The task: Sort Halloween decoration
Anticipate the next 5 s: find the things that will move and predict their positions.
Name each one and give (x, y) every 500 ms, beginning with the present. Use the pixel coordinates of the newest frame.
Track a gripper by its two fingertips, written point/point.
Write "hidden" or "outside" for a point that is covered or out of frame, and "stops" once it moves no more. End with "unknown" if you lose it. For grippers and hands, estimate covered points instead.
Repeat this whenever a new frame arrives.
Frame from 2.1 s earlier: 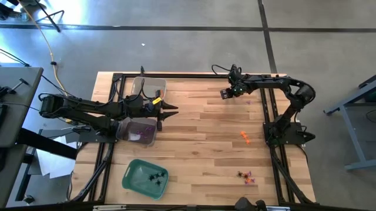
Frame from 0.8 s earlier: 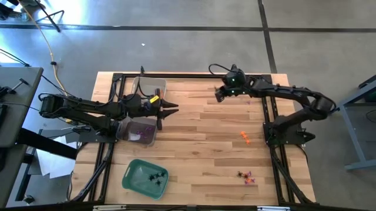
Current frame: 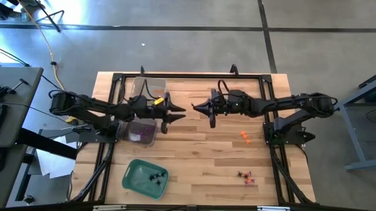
black toy spider: (193, 105) (193, 112) (193, 112) (195, 112) (195, 113) (193, 115) stops
robot's left gripper: (186, 111)/(186, 116) (192, 112)/(192, 120) (192, 112)/(192, 120) (192, 112)/(192, 120) (192, 111)/(192, 119) (192, 111)/(192, 119) (192, 112)/(192, 119) (192, 115)/(192, 117) (192, 116)/(192, 116) stops
robot's right gripper: (194, 108)/(194, 108) (193, 114)/(193, 114) (194, 114)/(194, 114) (197, 113)/(197, 113) (196, 118)/(196, 118) (193, 119)/(193, 119) (193, 118)/(193, 118) (193, 118)/(193, 118) (193, 118)/(193, 118) (193, 120)/(193, 117) (193, 121)/(194, 116)

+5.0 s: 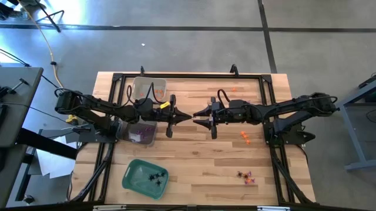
robot's left gripper: (192, 118)/(192, 118) (192, 118)/(192, 118) (192, 117)/(192, 117) (192, 117)/(191, 123) (192, 112)/(192, 121) (194, 110)/(194, 119) (201, 110)/(201, 119) (204, 112)/(204, 119) (203, 117)/(203, 117) (200, 113)/(200, 113) (200, 112)/(200, 112)

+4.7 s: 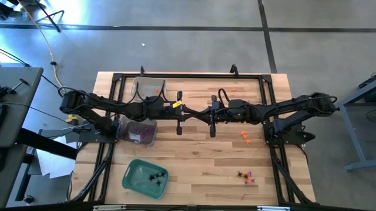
black toy spider: (194, 114) (196, 111) (191, 114) (170, 157) hidden hidden hidden (158, 189) stops
robot's left gripper: (200, 113)/(200, 113) (198, 110)/(198, 110) (192, 114)/(192, 114) (171, 157)/(171, 157) (150, 180)/(150, 180) (149, 194)/(149, 194) (152, 184)/(153, 187) (163, 162)/(163, 165) (175, 140)/(175, 143) (180, 135)/(179, 137) (179, 125)/(178, 128)
robot's right gripper: (193, 117)/(193, 116) (194, 118)/(194, 112) (196, 112)/(198, 107) (199, 112)/(201, 107) (203, 118)/(205, 113) (205, 120)/(208, 115) (207, 120)/(210, 116) (219, 115)/(222, 110) (251, 107)/(256, 104) (246, 106)/(251, 103) (248, 104)/(252, 102)

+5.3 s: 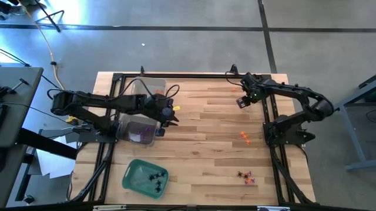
purple toy spider: hidden (248, 103) hidden hidden hidden hidden hidden hidden (208, 107) (197, 120) (195, 124)
robot's left gripper: (179, 122)/(178, 124) (177, 122)/(176, 125) (175, 124)/(174, 127) (175, 126)/(174, 128) (175, 126)/(174, 128) (175, 126)/(174, 128) (175, 126)/(174, 129) (175, 127)/(174, 130) (180, 122)/(179, 125) (186, 126)/(184, 129) (189, 129)/(186, 134)
robot's right gripper: (246, 103)/(251, 101) (245, 101)/(249, 100) (246, 103)/(251, 101) (247, 104)/(252, 101) (247, 103)/(251, 101) (247, 104)/(247, 103) (246, 103)/(246, 103) (231, 98)/(231, 98) (206, 109)/(206, 109) (196, 123)/(196, 123) (195, 132)/(195, 132)

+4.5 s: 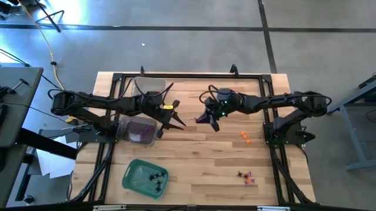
purple toy spider: (197, 120) (195, 124) (193, 127) (192, 125) (180, 123) (159, 120) (146, 119) (145, 121) (147, 128) hidden hidden
robot's left gripper: (186, 126)/(184, 129) (189, 129)/(186, 134) (192, 129)/(188, 137) (192, 127)/(188, 135) (179, 123)/(176, 131) (159, 131)/(156, 139) (145, 131)/(142, 138) (142, 130)/(139, 138) (144, 131)/(141, 138) (147, 129)/(145, 137) (153, 119)/(153, 127)
robot's right gripper: (196, 123)/(196, 123) (195, 132)/(195, 132) (194, 130)/(194, 130) (193, 129)/(193, 129) (184, 121)/(184, 121) (158, 123)/(158, 123) (145, 122)/(145, 122) (145, 123)/(145, 120) (152, 123)/(152, 119) (192, 112)/(194, 107) (220, 121)/(223, 117)

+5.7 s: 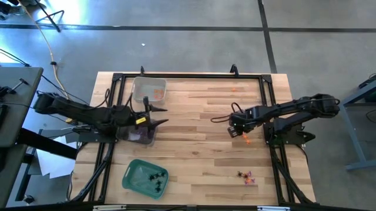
orange toy spider: (243, 134) (243, 134) (244, 134) hidden hidden (164, 86) (160, 87) (157, 90) (156, 93) (156, 96) (156, 96)
robot's left gripper: (168, 111)/(169, 119) (172, 109)/(172, 118) (172, 109)/(173, 118) (171, 110)/(171, 118) (167, 110)/(167, 118) (161, 111)/(160, 119) (156, 111)/(156, 119) stops
robot's right gripper: (238, 132)/(242, 130) (240, 134)/(244, 132) (241, 133)/(242, 133) (227, 119)/(227, 119) (204, 99)/(204, 99) (174, 86)/(174, 86) (160, 86)/(160, 86) (158, 87)/(158, 87) (157, 89)/(158, 89) (156, 90)/(158, 87) (168, 85)/(169, 82)

